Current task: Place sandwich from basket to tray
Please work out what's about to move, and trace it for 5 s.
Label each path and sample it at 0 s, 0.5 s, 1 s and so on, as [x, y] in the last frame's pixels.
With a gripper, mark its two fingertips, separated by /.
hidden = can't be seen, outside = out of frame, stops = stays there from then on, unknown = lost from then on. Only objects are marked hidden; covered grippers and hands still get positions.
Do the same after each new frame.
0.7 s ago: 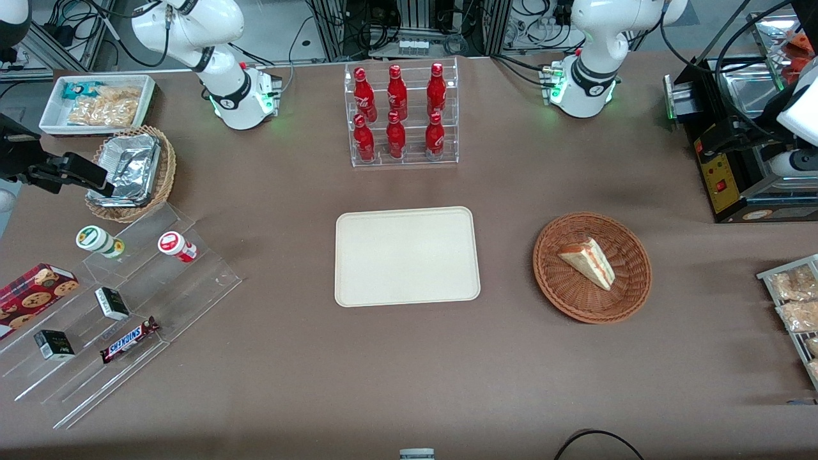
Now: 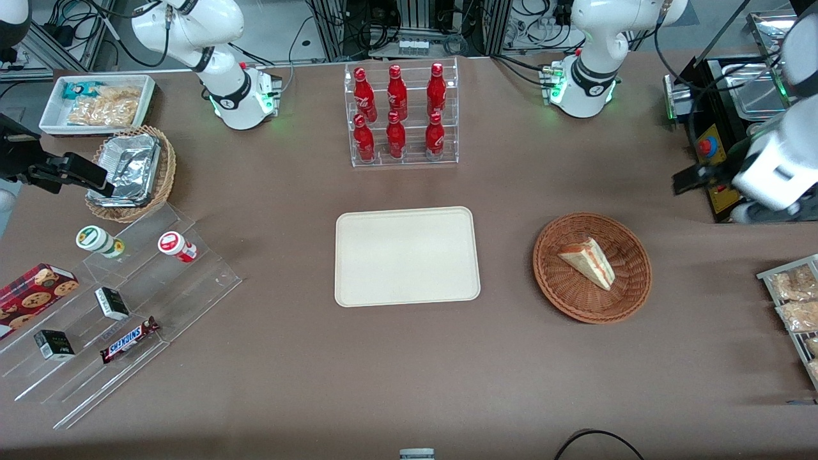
triangular sandwich: [588, 262] [588, 262] [588, 262] [588, 262] [588, 262] [593, 263] [588, 262] [512, 251] [450, 251] [418, 254] [410, 251]
gripper: [676, 191]/[725, 186] [617, 238]/[653, 221] [597, 252]/[621, 227] [589, 260]/[611, 235] [581, 265]/[600, 240] [585, 265]/[591, 257] [590, 255]/[596, 249] [504, 229]/[510, 226] [436, 233]/[441, 232] [414, 237]/[420, 236] [408, 236]/[413, 235]

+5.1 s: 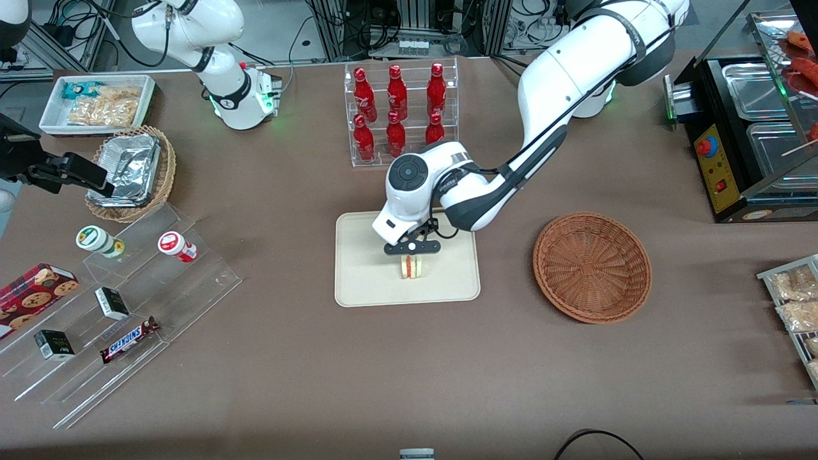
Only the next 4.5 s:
gripper: [409, 238]/[414, 238] [401, 241]/[422, 240] [422, 241]/[459, 230] [489, 227]/[528, 204] [560, 207]/[602, 181] [605, 203]/[650, 180] [665, 188]/[716, 176] [684, 161]/[735, 155] [689, 169]/[741, 164] [703, 169]/[759, 163]

